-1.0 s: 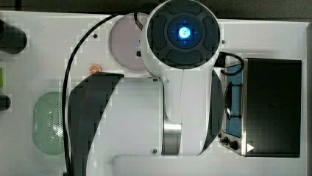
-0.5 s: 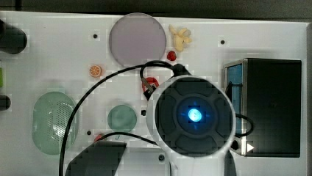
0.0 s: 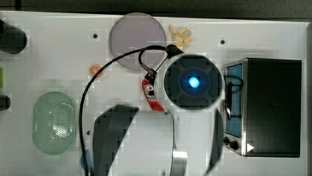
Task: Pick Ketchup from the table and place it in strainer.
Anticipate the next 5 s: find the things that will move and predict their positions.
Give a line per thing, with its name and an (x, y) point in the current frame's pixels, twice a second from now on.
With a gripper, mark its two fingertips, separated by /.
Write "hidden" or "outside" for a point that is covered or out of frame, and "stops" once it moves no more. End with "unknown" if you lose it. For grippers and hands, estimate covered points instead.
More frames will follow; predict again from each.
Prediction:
red ketchup bottle: (155, 99) (155, 99) hidden hidden (155, 100) (154, 103) (142, 110) (95, 115) (51, 117) (49, 120) (60, 121)
gripper: (182, 102)/(157, 83) (176, 97)/(152, 95) (170, 90)/(148, 92) (166, 93)/(146, 95) (162, 98)/(149, 99) (164, 99)/(149, 101) (146, 88)/(126, 90) (96, 101)/(77, 103) (51, 117)/(32, 116) (50, 121)/(33, 119) (62, 117)/(39, 113)

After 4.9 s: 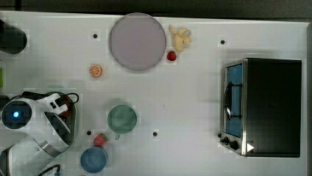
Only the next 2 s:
gripper: (63, 119)/(40, 115) (67, 113)/(42, 107) (86, 96)/(59, 80) (150, 99)/(126, 73) (189, 94)/(167, 64)

